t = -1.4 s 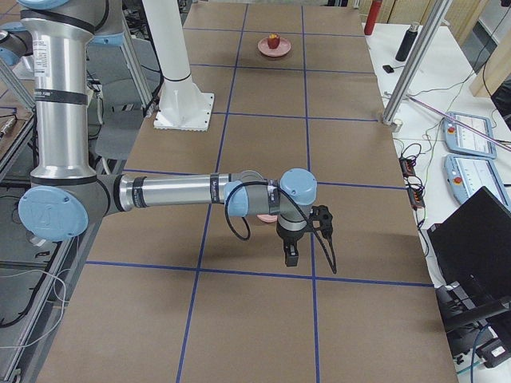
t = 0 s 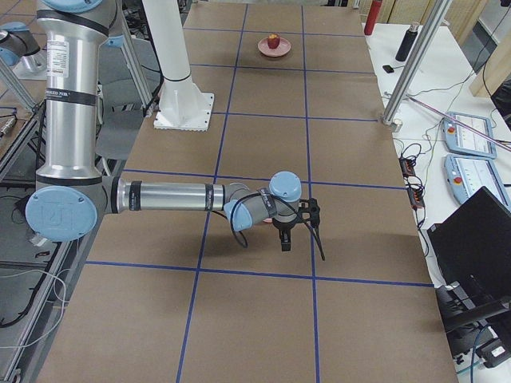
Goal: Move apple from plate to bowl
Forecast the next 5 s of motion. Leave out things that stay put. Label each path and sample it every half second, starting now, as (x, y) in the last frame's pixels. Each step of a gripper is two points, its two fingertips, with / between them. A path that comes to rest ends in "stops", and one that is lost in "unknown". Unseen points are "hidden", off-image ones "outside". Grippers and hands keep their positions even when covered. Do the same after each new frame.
pink bowl: (270, 209) (270, 209) (270, 209) (276, 192) (286, 156) (283, 124) (280, 111) stops
right gripper: (286, 251)/(285, 244) (279, 243)/(278, 234) (271, 234)/(271, 223) (274, 211)/(274, 201) (283, 172)/(284, 167) (279, 137)/(280, 133) (275, 121)/(277, 119) (275, 119)/(277, 117) (288, 122)/(290, 118) (301, 135)/(304, 130) (315, 186)/(320, 182)

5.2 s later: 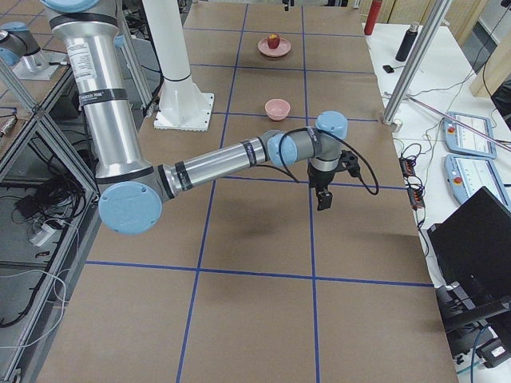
red apple: (273, 41) (273, 41) (273, 41) (273, 41) (273, 41) (273, 41) (273, 42) (274, 47) (277, 56) (279, 66) (279, 89)
left gripper: (287, 11)/(287, 6) (282, 21)/(283, 15) (278, 31)/(279, 25) (274, 40)/(275, 33) (271, 42)/(275, 36) (270, 44)/(276, 38) (270, 46)/(276, 40) (271, 51)/(277, 45) (274, 61)/(279, 55) (278, 71)/(281, 64) (279, 96)/(280, 88)
right gripper: (322, 211)/(327, 207) (315, 225)/(321, 221) (309, 239)/(314, 235) (303, 251)/(308, 247) (303, 251)/(308, 247) (303, 251)/(308, 247) (303, 252)/(308, 248) (302, 253)/(308, 249) stops

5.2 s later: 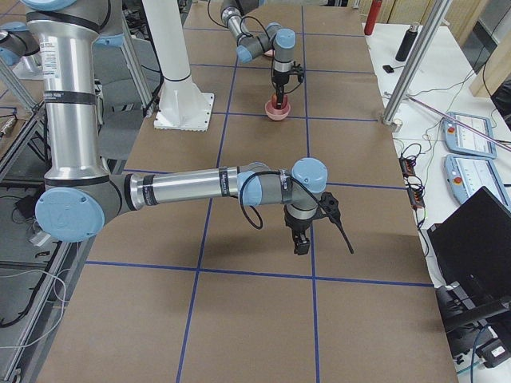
left gripper: (279, 109)/(279, 101) (278, 111)/(278, 103) (277, 112)/(277, 104) (276, 98)/(277, 90) (275, 84)/(278, 75) (277, 58)/(280, 50) (282, 19)/(283, 12) outside outside outside outside

